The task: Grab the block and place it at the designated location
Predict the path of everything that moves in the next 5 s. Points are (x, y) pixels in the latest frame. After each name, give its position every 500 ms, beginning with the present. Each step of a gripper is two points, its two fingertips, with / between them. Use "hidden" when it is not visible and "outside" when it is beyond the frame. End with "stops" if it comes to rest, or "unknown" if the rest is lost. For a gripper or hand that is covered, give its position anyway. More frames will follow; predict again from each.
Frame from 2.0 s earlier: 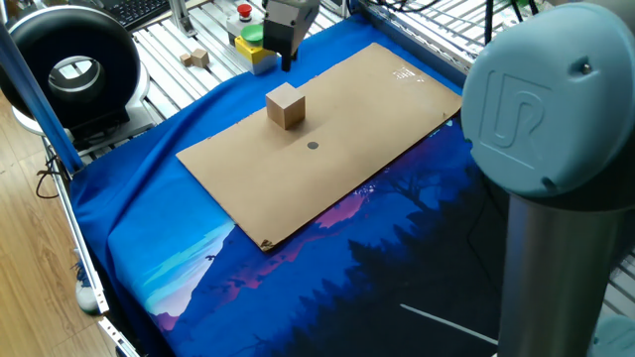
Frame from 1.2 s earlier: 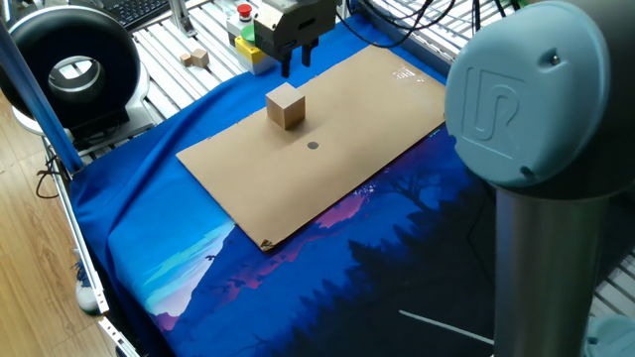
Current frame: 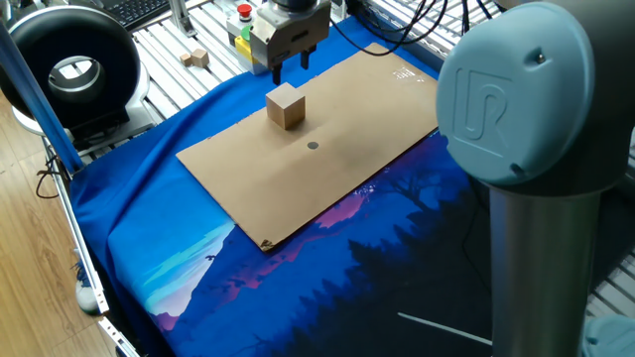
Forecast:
gripper: (278, 82)/(303, 69) (272, 88)/(297, 75) (269, 91)/(294, 78) (270, 94)/(295, 80) (270, 96)/(295, 82) (265, 95)/(290, 81) (264, 96)/(289, 82) (263, 96)/(288, 82) (258, 99)/(291, 81) (263, 96)/(288, 83) (267, 96)/(292, 81)

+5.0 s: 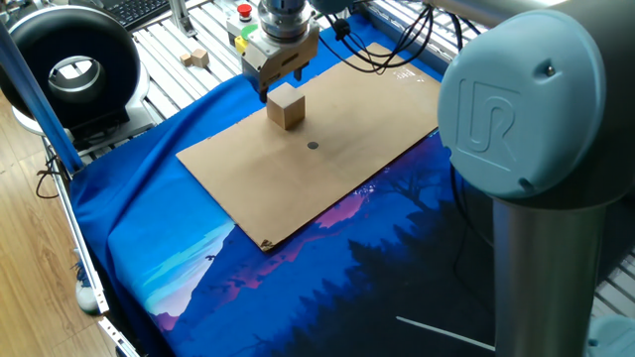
gripper: (268, 96)/(292, 81) (270, 99)/(293, 84) (273, 100)/(289, 90) (277, 99)/(285, 94) (282, 96)/(284, 95) (282, 97)/(285, 95) (283, 97)/(285, 95) (282, 97)/(285, 95) (282, 97)/(284, 95) (283, 99)/(285, 97) (284, 108)/(286, 106)

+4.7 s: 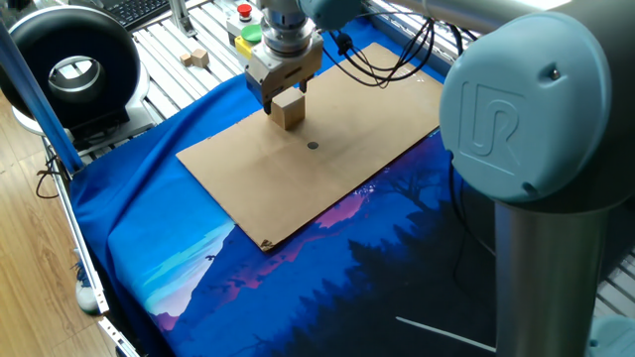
large wooden cube: (287, 107) (282, 107) (278, 108) (274, 108) stops
gripper: (284, 101)/(286, 100) (284, 109)/(287, 108) (279, 108)/(281, 107) (269, 104)/(272, 103) (263, 105)/(271, 101) (258, 101)/(267, 96) (257, 97)/(260, 95) (231, 110)/(270, 89) (248, 102)/(255, 97) (254, 100)/(261, 95) (258, 99)/(264, 95)

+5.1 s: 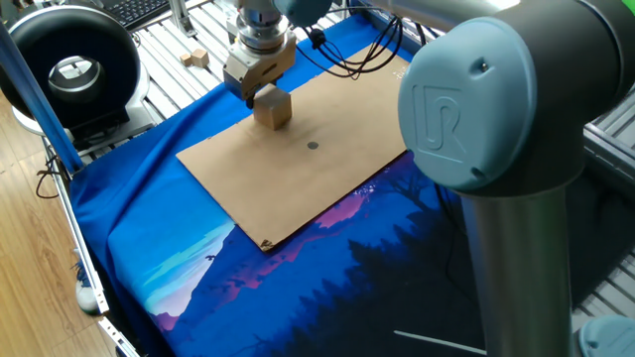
large wooden cube: (272, 107) (272, 108) (276, 112) (282, 119) (287, 122) (293, 124) (298, 121) (301, 124) (305, 130) (304, 132) (296, 133)
gripper: (261, 98)/(263, 96) (260, 97)/(263, 95) (261, 102)/(263, 100) (270, 108)/(272, 107) (274, 113)/(276, 112) (280, 114)/(282, 112) (285, 111)/(288, 109) (288, 113)/(290, 111) (293, 122)/(295, 120) (292, 123)/(294, 122) (282, 122)/(285, 121)

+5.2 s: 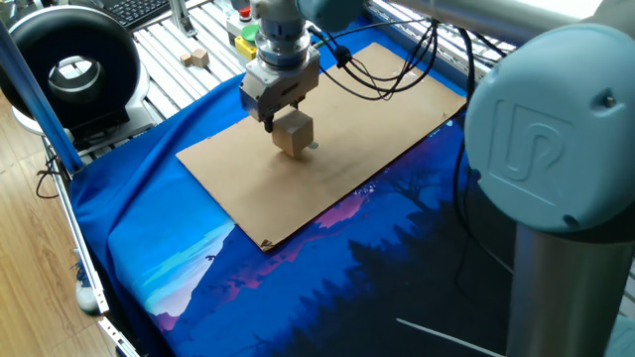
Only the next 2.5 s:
large wooden cube: (293, 133) (296, 134) (300, 137) (304, 140) stops
gripper: (280, 122)/(283, 120) (284, 123)/(286, 121) (290, 125)/(292, 123) (283, 135)/(302, 121) (280, 139)/(303, 121) (285, 123)/(306, 105)

